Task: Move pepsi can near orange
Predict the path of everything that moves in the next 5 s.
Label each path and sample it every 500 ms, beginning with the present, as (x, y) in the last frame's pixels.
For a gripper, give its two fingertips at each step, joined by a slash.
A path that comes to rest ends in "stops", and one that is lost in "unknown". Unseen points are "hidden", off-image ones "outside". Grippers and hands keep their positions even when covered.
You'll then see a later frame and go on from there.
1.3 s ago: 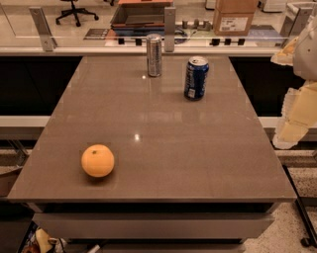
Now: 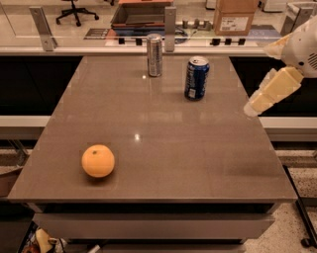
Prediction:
robot gripper: (249, 111)/(264, 50) (232, 100)/(256, 51) (219, 93)/(249, 52) (203, 87)/(238, 48) (202, 87)/(238, 50) (197, 88)/(232, 56) (190, 87)/(225, 59) (185, 84)/(214, 61) (184, 81)/(205, 63) (184, 78)/(198, 65) (184, 75)/(196, 64)

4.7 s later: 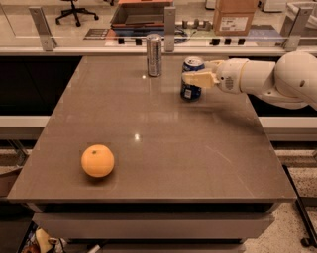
blue pepsi can: (192, 79) (192, 76) (191, 74) (191, 73) (185, 80) (177, 90) (170, 100) (167, 111) (162, 123) (156, 132) (152, 136)
robot gripper: (184, 77)/(196, 66) (183, 75)/(196, 63) (183, 72)/(195, 60) (182, 71)/(195, 58) (176, 80)/(188, 64) (168, 91)/(180, 73) (161, 102)/(173, 82) (157, 114)/(170, 93) (153, 127)/(165, 105) (147, 136)/(159, 113) (142, 141)/(155, 117)

